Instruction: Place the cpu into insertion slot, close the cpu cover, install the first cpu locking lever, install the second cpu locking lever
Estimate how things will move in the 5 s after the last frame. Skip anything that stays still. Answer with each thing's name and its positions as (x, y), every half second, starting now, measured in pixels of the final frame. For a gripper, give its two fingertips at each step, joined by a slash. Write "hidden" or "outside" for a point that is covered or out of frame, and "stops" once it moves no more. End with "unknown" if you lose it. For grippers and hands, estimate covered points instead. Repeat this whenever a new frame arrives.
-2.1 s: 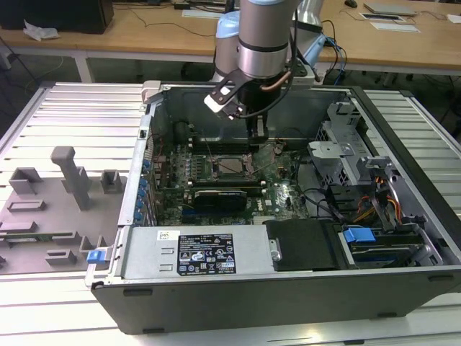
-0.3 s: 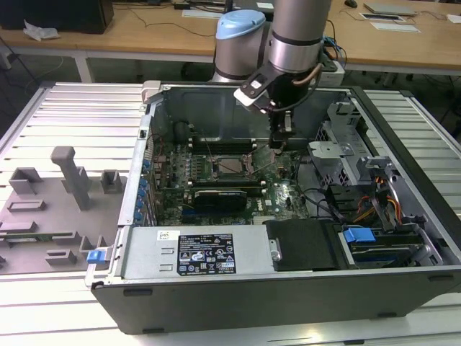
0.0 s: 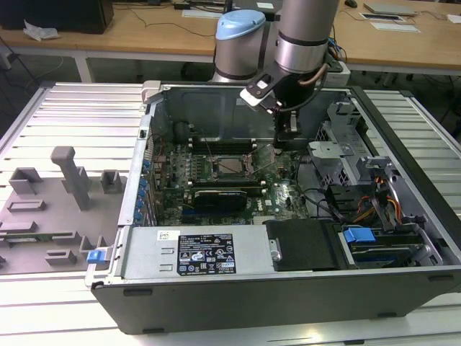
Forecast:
metal CPU socket cover: (262, 158) (262, 158) (262, 158) (262, 158) (260, 157) (258, 155) (257, 155) (254, 154) (249, 154) (244, 156) (240, 160)
gripper: (279, 147)/(279, 147) (283, 149)/(282, 149) (282, 153)/(282, 152) (282, 154)/(282, 154) (276, 154)/(276, 154) (269, 154)/(269, 154) (268, 154)/(268, 154) (266, 154)/(266, 154) (262, 154)/(262, 154) (251, 154)/(251, 154) (249, 155)/(249, 155)

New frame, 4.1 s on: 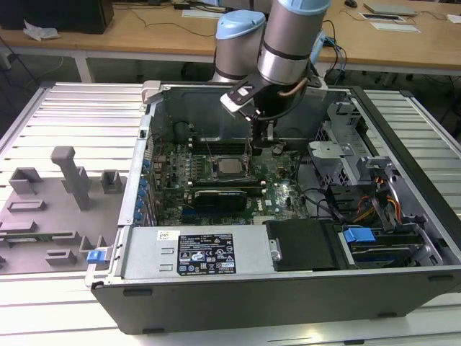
metal CPU socket cover: (248, 154) (244, 157) (239, 160) (235, 164) (232, 167) stops
gripper: (258, 154)/(258, 154) (251, 155)/(251, 154) (247, 155)/(247, 155) (242, 157)/(242, 156) (237, 158)/(237, 158) (232, 158)/(232, 158) stops

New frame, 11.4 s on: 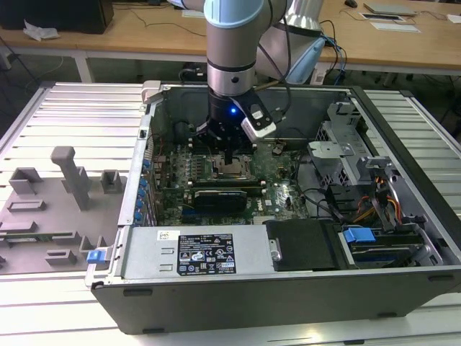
gripper: (229, 162)/(228, 162) (226, 164)/(225, 164) (222, 166)/(222, 166) (219, 167)/(219, 167) (218, 168)/(218, 169) (218, 169)/(218, 169) (218, 168)/(218, 168) (218, 165)/(218, 165) (218, 165)/(218, 165) (222, 165)/(221, 165) (226, 165)/(226, 165)

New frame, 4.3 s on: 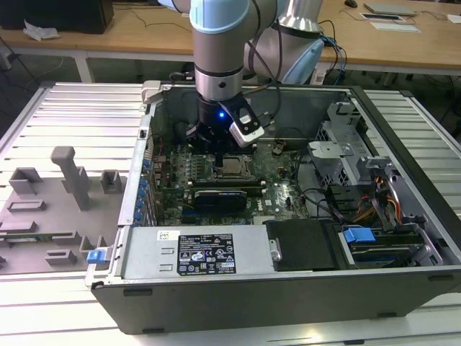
gripper: (220, 165)/(220, 165) (224, 165)/(224, 165) (227, 165)/(226, 165) (227, 162)/(227, 162) (229, 161)/(228, 161) (229, 159)/(229, 159) stops

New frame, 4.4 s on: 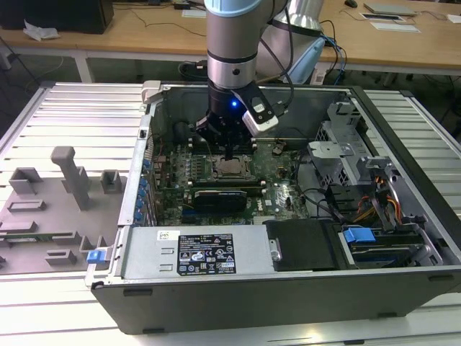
gripper: (229, 158)/(229, 158) (229, 157)/(229, 157) (229, 155)/(229, 155) (224, 155)/(223, 155) (219, 155)/(219, 155) (215, 155)/(215, 155) (212, 155)/(212, 155) (206, 155)/(206, 155) (202, 155)/(202, 155) (200, 152)/(200, 152) (199, 149)/(199, 149)

